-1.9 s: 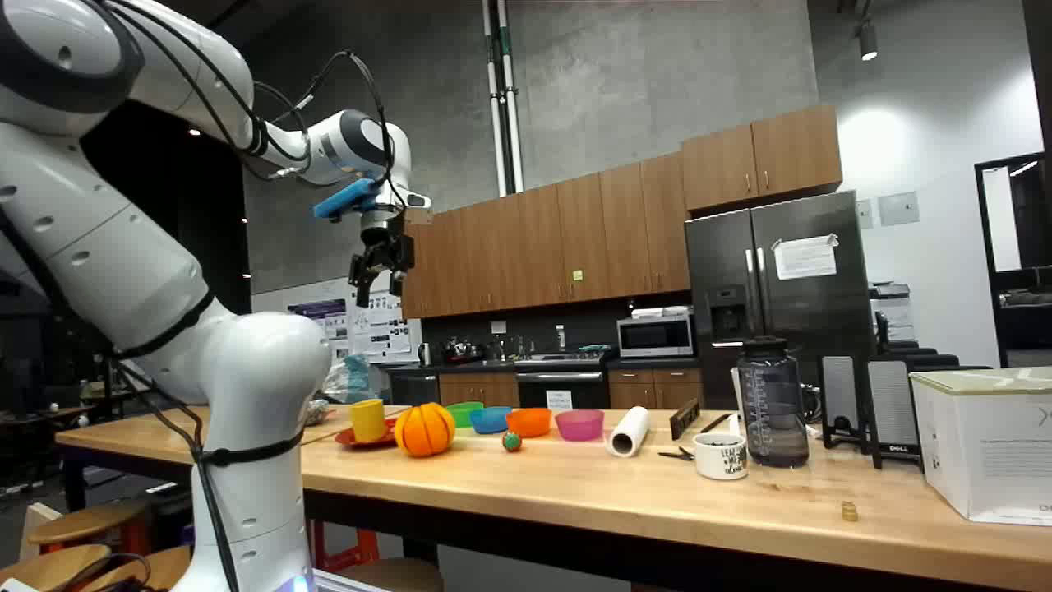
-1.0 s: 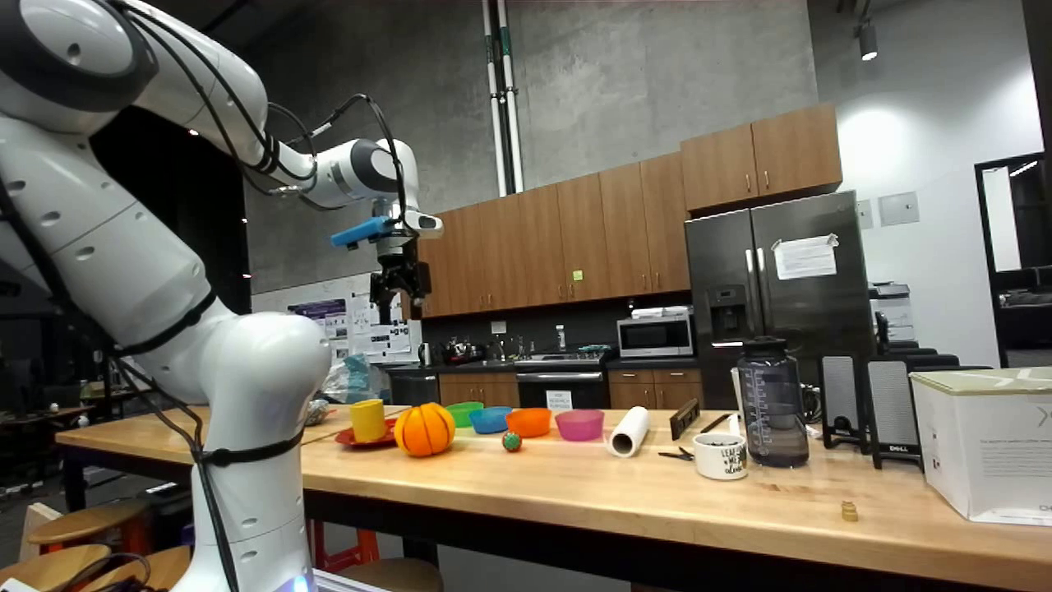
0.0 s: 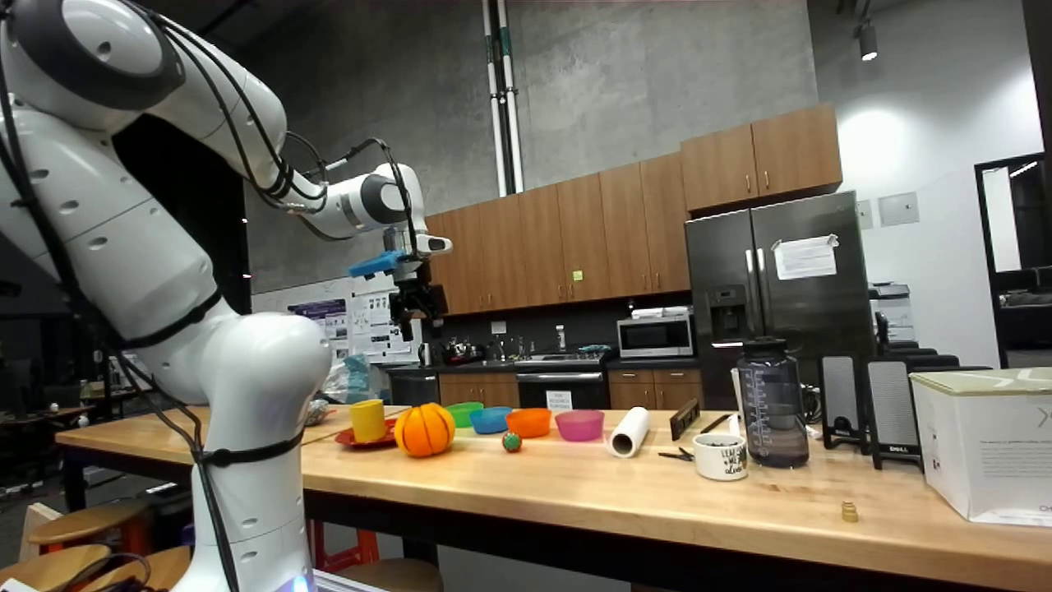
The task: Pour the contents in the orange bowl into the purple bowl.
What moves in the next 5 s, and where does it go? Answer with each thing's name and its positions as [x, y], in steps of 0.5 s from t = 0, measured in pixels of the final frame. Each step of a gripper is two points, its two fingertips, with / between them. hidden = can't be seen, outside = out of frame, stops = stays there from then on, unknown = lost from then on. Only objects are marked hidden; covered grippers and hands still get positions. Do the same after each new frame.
gripper: [439, 341]/[411, 343] [439, 342]/[412, 344] [446, 359]/[421, 360] [471, 385]/[450, 385] [489, 396]/[478, 395] [492, 409]/[491, 403] [507, 415]/[507, 407] [512, 416]/[511, 409] [512, 416]/[511, 409] [524, 421]/[525, 412] [531, 431]/[532, 425]

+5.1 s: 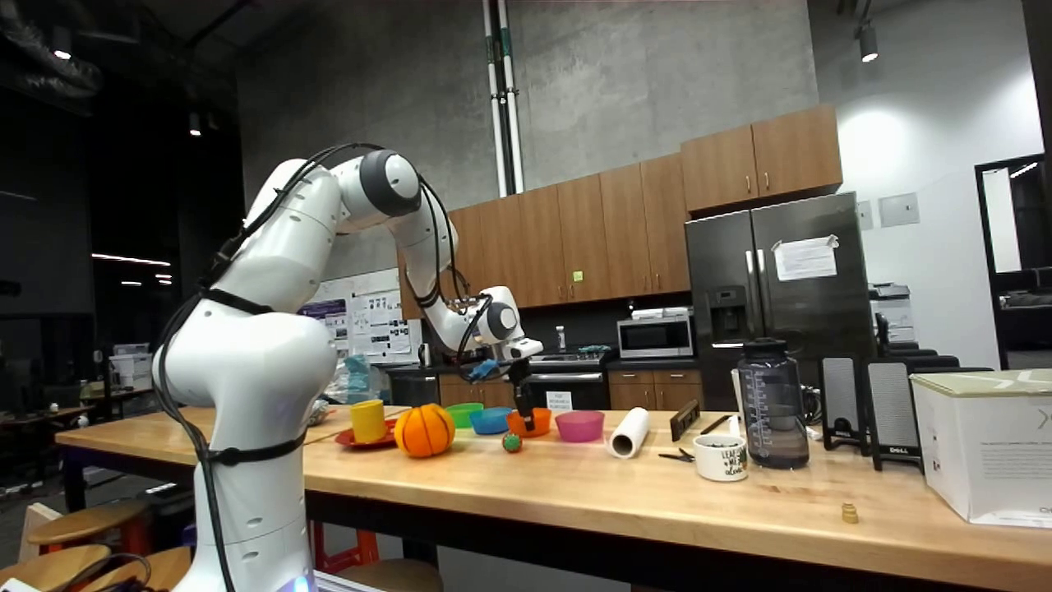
orange bowl: [528, 423] [544, 411] [561, 399] [576, 387] [588, 378] [594, 378] [596, 376] [595, 376] [592, 374] [585, 371] [582, 371]
gripper: [532, 430]/[533, 425] [541, 416]/[541, 415] [556, 400]/[556, 399] [576, 386]/[576, 386] [591, 372]/[591, 372] [597, 369]/[597, 369] [600, 364]/[600, 364] [600, 363]/[600, 364] [593, 359]/[593, 359] [584, 354]/[584, 355] [578, 354]/[578, 355]

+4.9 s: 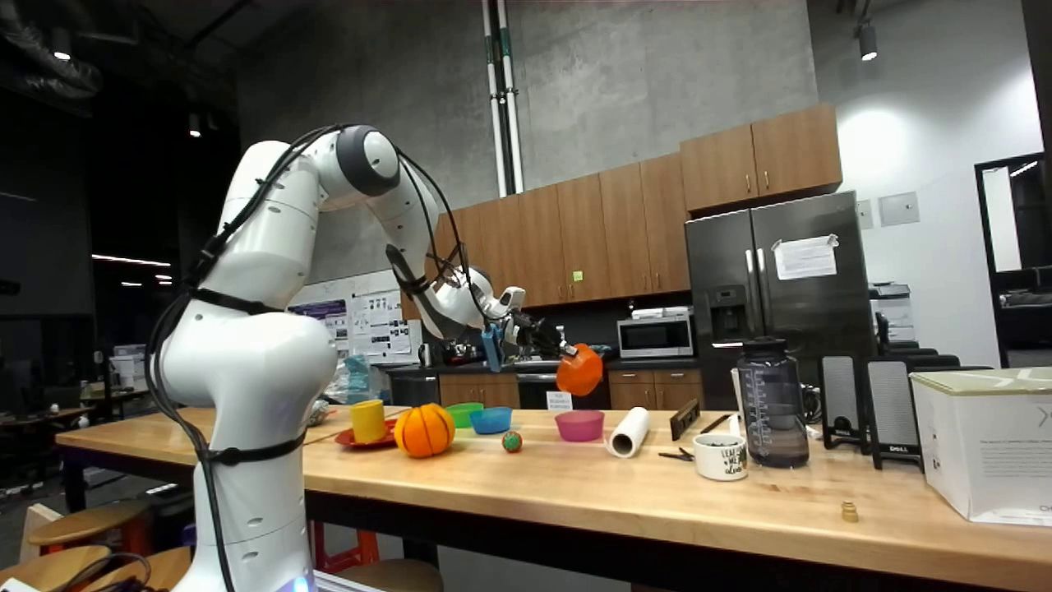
orange bowl: [580, 370] [585, 373] [585, 369] [586, 365] [589, 361] [589, 359] [587, 355] [584, 355] [575, 364] [558, 370] [536, 381]
gripper: [578, 353]/[578, 354] [581, 356]/[581, 357] [583, 350]/[583, 351] [579, 346]/[579, 347] [581, 341]/[581, 342] [581, 338]/[581, 339] [578, 336]/[579, 336] [575, 333]/[575, 334] [569, 346]/[569, 347] [559, 357]/[559, 357] [538, 373]/[538, 373]

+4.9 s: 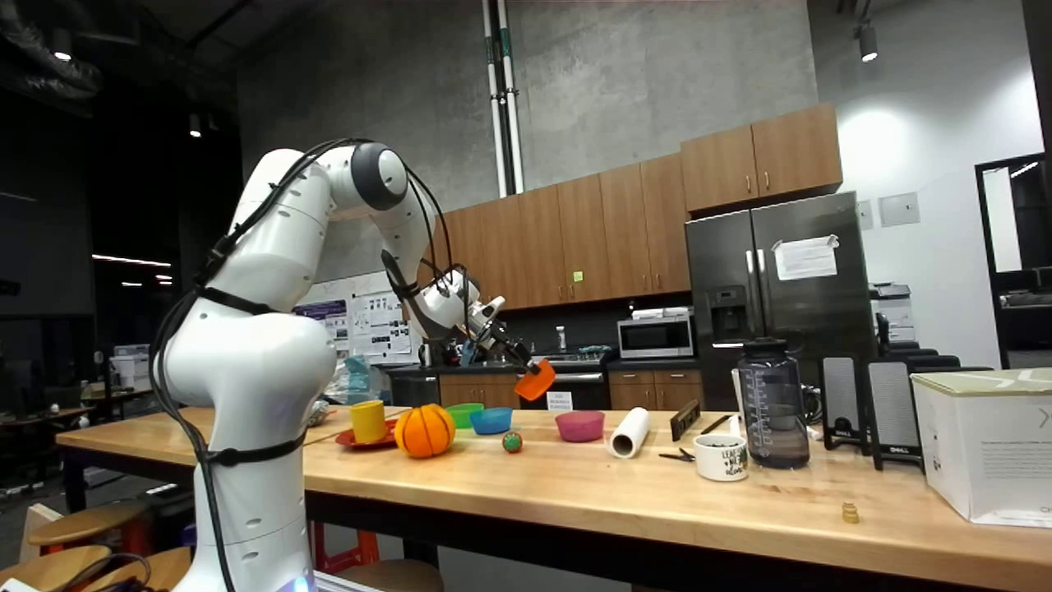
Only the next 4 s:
orange bowl: [536, 380] [535, 387] [541, 401] [544, 406] [548, 410] stops
gripper: [540, 371]/[540, 371] [540, 382]/[540, 382] [546, 401]/[546, 400] [550, 409]/[550, 409] [554, 411]/[552, 405] [550, 399]/[543, 388] [538, 386]/[524, 379] [527, 377]/[507, 374] [521, 364]/[496, 365]

